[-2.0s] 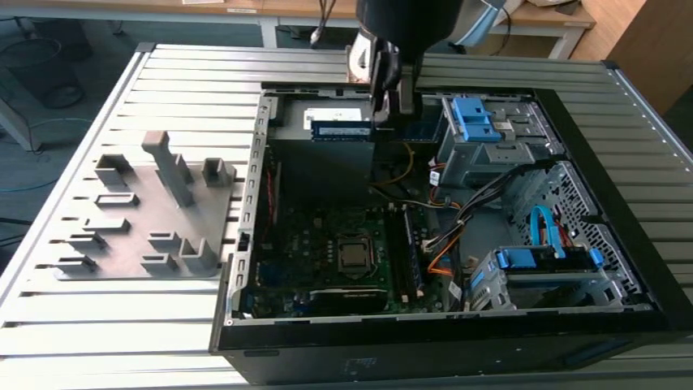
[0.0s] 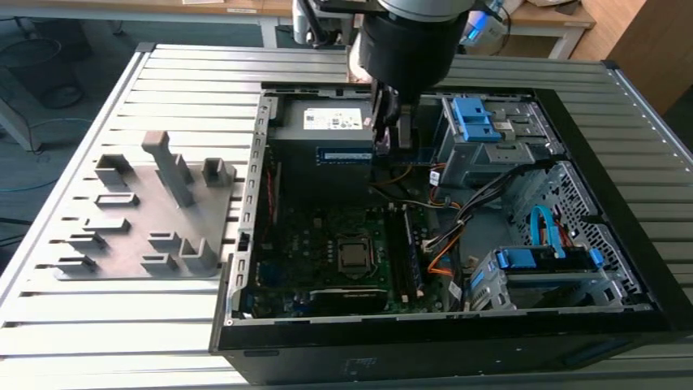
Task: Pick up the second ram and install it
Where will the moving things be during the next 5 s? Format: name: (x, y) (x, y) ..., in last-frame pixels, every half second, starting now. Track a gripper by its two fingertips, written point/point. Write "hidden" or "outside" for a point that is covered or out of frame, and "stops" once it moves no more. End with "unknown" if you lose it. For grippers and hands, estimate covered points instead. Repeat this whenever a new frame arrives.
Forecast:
blue RAM stick: (378, 155) (378, 160) (378, 166) (378, 170) (378, 173) (378, 176) (378, 179) (378, 182) (378, 185) (378, 190) (378, 195)
gripper: (379, 159)/(379, 162) (379, 163)/(379, 166) (378, 169)/(378, 172) (378, 173)/(378, 176) (377, 176)/(378, 179) (377, 179)/(377, 182) (377, 182)/(377, 185) (377, 185)/(377, 188) (377, 188)/(377, 191) (377, 191)/(377, 194) (376, 196)/(377, 198)

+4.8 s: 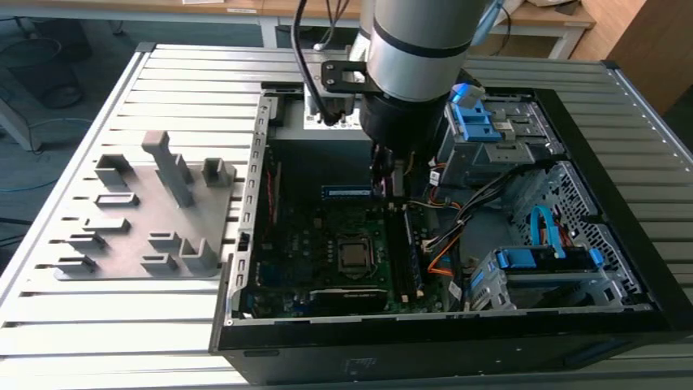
blue RAM stick: (378, 193) (378, 197) (379, 202) (382, 207) (388, 214) (388, 220) stops
gripper: (377, 194)/(377, 197) (376, 198)/(376, 201) (376, 204)/(377, 207) (384, 209)/(385, 212) (387, 216)/(387, 219) (388, 224)/(388, 227) stops

